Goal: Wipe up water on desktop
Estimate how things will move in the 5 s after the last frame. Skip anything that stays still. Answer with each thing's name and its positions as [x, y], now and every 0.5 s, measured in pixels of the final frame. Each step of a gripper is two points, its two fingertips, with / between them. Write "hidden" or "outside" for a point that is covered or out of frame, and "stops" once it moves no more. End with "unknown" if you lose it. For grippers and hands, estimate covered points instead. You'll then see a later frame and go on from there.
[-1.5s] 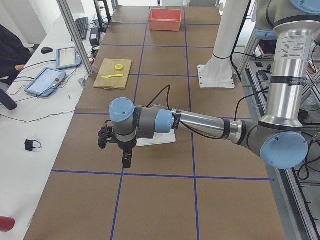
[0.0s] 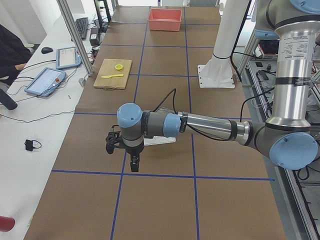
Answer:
dark grey cloth: [145, 131] [145, 131] [145, 131] [145, 131] [145, 131] [145, 131] [145, 131] [145, 131] [144, 130] [142, 125] [140, 119]
robot's left gripper: [136, 169]/[138, 152] [136, 168]/[137, 151] [135, 166]/[136, 148] [131, 155]/[132, 138] [132, 140]/[131, 124] [140, 135]/[137, 119] [145, 134]/[143, 120] [146, 135]/[144, 123] [145, 130]/[145, 129] [146, 125]/[146, 125] [141, 118]/[141, 117]

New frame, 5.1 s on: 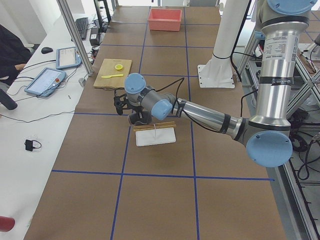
dark grey cloth: [139, 118] [139, 102] [139, 85] [140, 71] [145, 62] [151, 53] [153, 53] hidden hidden hidden hidden
robot's left gripper: [139, 114]/[139, 113] [130, 90]/[129, 89] [132, 74]/[132, 73] [138, 64]/[138, 63] [144, 56]/[144, 55] [151, 46]/[150, 46] [152, 45]/[152, 44] [152, 45]/[152, 45] [152, 46]/[149, 44] [151, 51]/[142, 43] [148, 60]/[140, 51]
robot's right gripper: [153, 3]/outside [150, 9]/[147, 6] [149, 19]/[144, 17] [151, 32]/[144, 30] [159, 45]/[152, 42] [163, 48]/[155, 46] [162, 50]/[156, 48] [159, 49]/[159, 49] [158, 48]/[158, 48] [150, 37]/[149, 37] [145, 21]/[145, 21]

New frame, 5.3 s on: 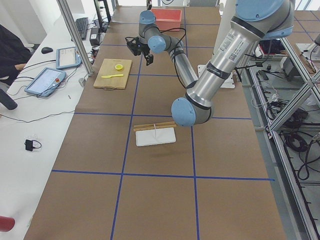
dark grey cloth: hidden hidden [160, 39] [163, 48] [162, 51] [160, 53] [155, 51] [149, 45] [150, 44] [158, 48] [165, 52]
robot's left gripper: [147, 65]/[140, 55] [147, 74]/[140, 64] [145, 82]/[139, 72] [140, 95]/[134, 84] [134, 108]/[129, 96] [132, 112]/[127, 100] [132, 112]/[127, 100] [132, 112]/[128, 99] [132, 113]/[128, 101] [133, 118]/[128, 105] [132, 120]/[127, 107]
robot's right gripper: [147, 14]/[147, 14] [155, 26]/[154, 26] [159, 37]/[159, 37] [164, 49]/[164, 49] [169, 57]/[169, 57] [164, 60]/[164, 60] [152, 52]/[152, 52] [144, 41]/[144, 41] [147, 44]/[147, 43] [161, 51]/[161, 50] [177, 57]/[177, 57]

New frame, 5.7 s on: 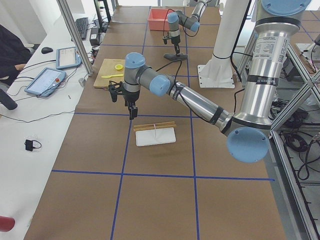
dark grey cloth: [175, 56] [164, 43] [153, 30] [146, 18] [152, 9] [158, 13] [164, 18] [166, 19] stops
robot's left gripper: [131, 118]/[127, 106] [131, 117]/[127, 105] [131, 117]/[127, 105] [131, 116]/[127, 104] [131, 115]/[127, 102] [131, 114]/[127, 101] [131, 114]/[127, 101] [126, 120]/[126, 107] [128, 160]/[131, 144] [140, 177]/[141, 159] [142, 178]/[143, 160]
robot's right gripper: [170, 55]/[170, 55] [156, 46]/[156, 46] [147, 32]/[147, 31] [146, 11]/[146, 11] [157, 3]/[158, 2] [163, 4]/[163, 4] [165, 5]/[165, 2] [165, 3]/outside [165, 2]/outside stops

